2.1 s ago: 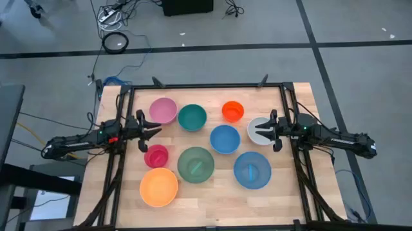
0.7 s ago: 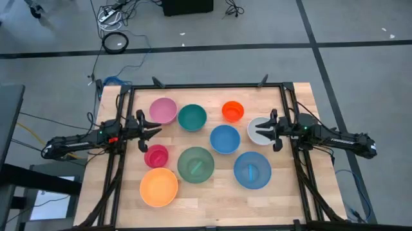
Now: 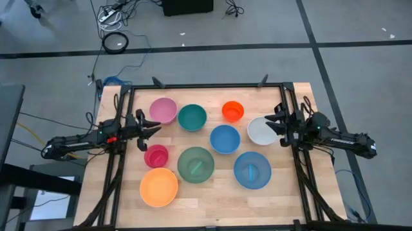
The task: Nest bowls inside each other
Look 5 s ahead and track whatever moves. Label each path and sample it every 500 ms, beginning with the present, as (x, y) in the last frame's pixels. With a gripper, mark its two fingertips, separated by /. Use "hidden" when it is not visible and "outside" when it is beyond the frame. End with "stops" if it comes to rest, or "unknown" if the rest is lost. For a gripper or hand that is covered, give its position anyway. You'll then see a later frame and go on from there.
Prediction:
translucent blue bowl: (252, 170) (252, 170) (252, 170) (252, 170) (252, 170) (252, 170) (252, 170) (252, 170) (252, 171) (247, 174) (224, 171)
robot's right gripper: (266, 122)/(265, 117) (261, 115)/(261, 111) (251, 114)/(252, 112) (260, 143)/(261, 141) (271, 155)/(272, 153) (263, 160)/(265, 157) (262, 160)/(267, 156) (264, 161)/(269, 156) (262, 163)/(266, 158) (260, 162)/(260, 162) (222, 152)/(222, 152)

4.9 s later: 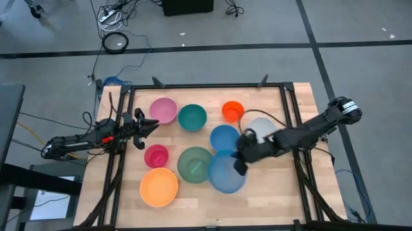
translucent blue bowl: (227, 172) (215, 169) (204, 166) (197, 164) (197, 164) stops
robot's left gripper: (159, 122)/(159, 125) (159, 122)/(159, 125) (159, 122)/(159, 125) (159, 121)/(159, 125) (158, 121)/(158, 125) (158, 121)/(158, 125) (158, 121)/(158, 125) (162, 138)/(160, 141) (158, 150)/(155, 152) stops
robot's right gripper: (231, 155)/(231, 155) (202, 145)/(202, 145) (200, 147)/(200, 146) (198, 148)/(200, 142) (194, 142)/(196, 137) (196, 146)/(197, 142) (185, 157)/(186, 152) (188, 166)/(188, 162) (203, 150)/(204, 146) (197, 154)/(198, 150) (183, 170)/(182, 167)

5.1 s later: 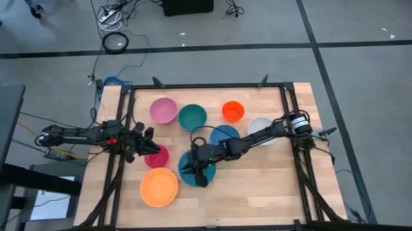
robot's left gripper: (161, 150)/(158, 153) (160, 149)/(158, 152) (161, 149)/(158, 152) (161, 149)/(158, 152) (159, 141)/(158, 144) (151, 165)/(150, 168) (145, 180)/(144, 184) (148, 177)/(148, 181) (146, 173)/(147, 176) (146, 175)/(148, 179) (149, 178)/(149, 179)
robot's right gripper: (183, 173)/(183, 170) (185, 182)/(185, 179) (188, 185)/(188, 183) (188, 185)/(187, 182) (204, 149)/(204, 147) (232, 133)/(233, 132) (242, 131)/(242, 130) (241, 134)/(242, 133) stops

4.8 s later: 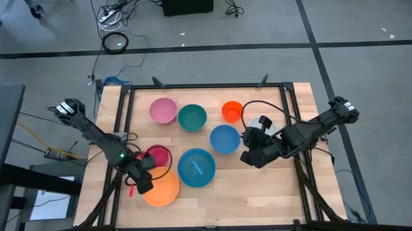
large light orange bowl: (160, 187) (166, 188) (181, 176) (189, 171) (196, 167) stops
opaque blue bowl: (225, 139) (225, 139) (225, 139) (225, 139) (225, 139) (225, 139) (225, 139) (225, 139) (219, 143) (208, 151) (197, 158)
robot's left gripper: (147, 175)/(148, 179) (156, 177)/(156, 177) (177, 154)/(177, 154) (188, 148)/(188, 148) (191, 148)/(192, 153) (179, 134)/(181, 141) (162, 127)/(165, 134) (162, 126)/(164, 133) stops
robot's right gripper: (241, 136)/(242, 135) (241, 136)/(242, 135) (241, 134)/(242, 133) (241, 130)/(242, 129) (243, 131)/(244, 130) (228, 140)/(229, 137) (230, 154)/(231, 147) (233, 153)/(233, 146) (230, 155)/(230, 149) (222, 153)/(222, 153) (199, 176)/(199, 176)

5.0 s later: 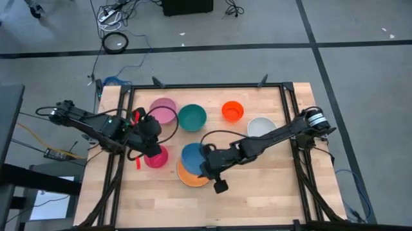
light pink bowl: (164, 111) (164, 111) (164, 111) (164, 111) (164, 111) (164, 110) (165, 109) (172, 118) (184, 136) (194, 151) (195, 157)
robot's left gripper: (159, 125)/(161, 131) (152, 117)/(154, 123) (152, 116)/(154, 122) (158, 118)/(157, 124) (158, 119)/(157, 125) (161, 118)/(159, 123) (162, 122)/(162, 122) (162, 113)/(162, 113) (175, 143)/(175, 143) (186, 166)/(186, 167) (186, 175)/(184, 178)
robot's right gripper: (199, 177)/(199, 177) (201, 181)/(199, 177) (201, 173)/(199, 167) (218, 148)/(218, 141) (223, 147)/(224, 140) (223, 146)/(224, 140) (224, 146)/(224, 140) (237, 133)/(239, 127) (246, 127)/(248, 123) (249, 130)/(251, 127) (250, 132)/(253, 129)

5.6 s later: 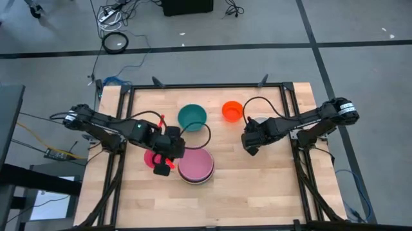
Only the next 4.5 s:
white bowl: (262, 131) (260, 132) (258, 135) (257, 135) (256, 135) (222, 139) (203, 150) (196, 160) stops
robot's left gripper: (179, 153)/(178, 157) (171, 143)/(170, 147) (168, 139)/(168, 143) (169, 139)/(168, 143) (169, 138)/(168, 142) (158, 133)/(158, 136) (161, 126)/(162, 130) (164, 123)/(164, 126) (171, 128)/(170, 131) (177, 123)/(175, 125)
robot's right gripper: (255, 138)/(259, 134) (251, 140)/(256, 135) (245, 142)/(249, 137) (241, 145)/(246, 140) (246, 146)/(247, 145) (217, 152)/(217, 152) (203, 167)/(203, 167) (203, 177)/(203, 173) (218, 162)/(218, 155) (222, 152)/(223, 145)

